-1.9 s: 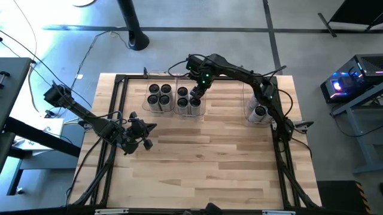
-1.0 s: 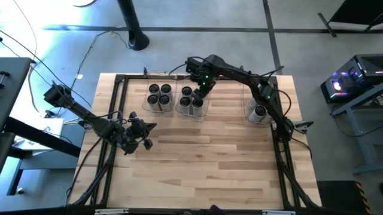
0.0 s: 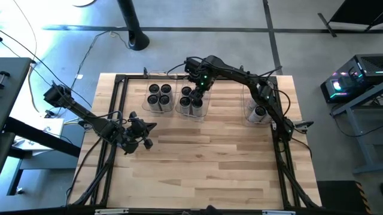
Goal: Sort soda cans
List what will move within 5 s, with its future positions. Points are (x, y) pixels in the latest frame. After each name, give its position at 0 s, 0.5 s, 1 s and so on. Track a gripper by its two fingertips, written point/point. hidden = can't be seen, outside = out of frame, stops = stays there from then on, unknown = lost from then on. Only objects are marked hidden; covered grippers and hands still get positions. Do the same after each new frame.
clear plastic bin: (259, 103) (259, 103) (259, 103) (259, 103) (259, 103) (256, 103) (251, 103) (242, 100) (233, 98) (221, 98) (218, 98)
silver soda can: (256, 99) (256, 99) (256, 99) (256, 99) (256, 99) (254, 100) (250, 100) (241, 97) (232, 94) (219, 93) (215, 93)
silver soda can: hidden hidden (267, 103) (267, 103) (267, 103) (265, 105) (260, 105) (250, 102) (241, 99) (228, 97) (226, 97)
silver soda can: (257, 115) (257, 115) (257, 115) (257, 115) (257, 115) (255, 115) (250, 115) (239, 112) (229, 109) (219, 108) (217, 109)
silver soda can: (268, 115) (268, 115) (268, 115) (268, 115) (268, 115) (266, 116) (260, 115) (250, 112) (240, 109) (230, 107) (227, 107)
robot's right gripper: (198, 99)/(204, 92) (197, 98)/(204, 91) (206, 101)/(212, 90) (231, 139)/(235, 127) (246, 126)/(250, 117) (246, 127)/(248, 122) (237, 125)/(237, 124) (229, 118)/(229, 118) (220, 116)/(220, 115) (206, 117)/(206, 117) (205, 118)/(206, 113)

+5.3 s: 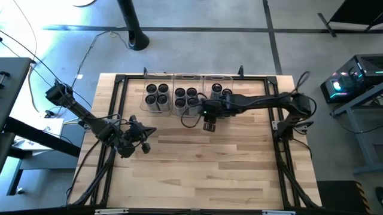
robot's left gripper: (156, 129)/(156, 129) (157, 133)/(157, 133) (162, 131)/(162, 131) (164, 118)/(164, 118) (165, 114)/(165, 114) (168, 115)/(168, 115) (167, 123)/(167, 123) stops
robot's right gripper: (205, 117)/(206, 111) (216, 142)/(217, 135) (217, 130)/(217, 130) (214, 115)/(214, 115) (209, 118)/(209, 118) (194, 128)/(194, 128) (188, 117)/(188, 117) (188, 115)/(188, 115) (208, 138)/(208, 138) (222, 126)/(222, 126) (220, 116)/(220, 116)

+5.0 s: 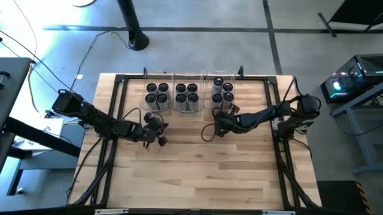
robot's left gripper: (168, 125)/(168, 125) (168, 124)/(168, 124) (164, 127)/(164, 127) (143, 121)/(143, 121) (147, 112)/(147, 112) (148, 112)/(148, 112) (153, 119)/(153, 119) (157, 123)/(157, 123) (142, 109)/(142, 109) (144, 108)/(144, 108) (151, 114)/(151, 114)
robot's right gripper: (220, 116)/(220, 116) (219, 113)/(219, 113) (218, 123)/(218, 123) (241, 120)/(241, 120) (238, 109)/(238, 109) (235, 108)/(235, 108) (244, 123)/(244, 123) (232, 142)/(232, 142) (252, 122)/(252, 122) (251, 123)/(251, 123) (247, 130)/(247, 130)

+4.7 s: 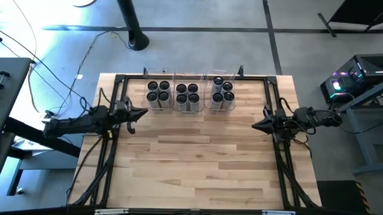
robot's left gripper: (148, 110)/(148, 110) (151, 114)/(151, 114) (152, 116)/(152, 116) (152, 121)/(152, 121) stops
robot's right gripper: (251, 126)/(251, 126) (243, 133)/(243, 133) (242, 124)/(242, 124) stops

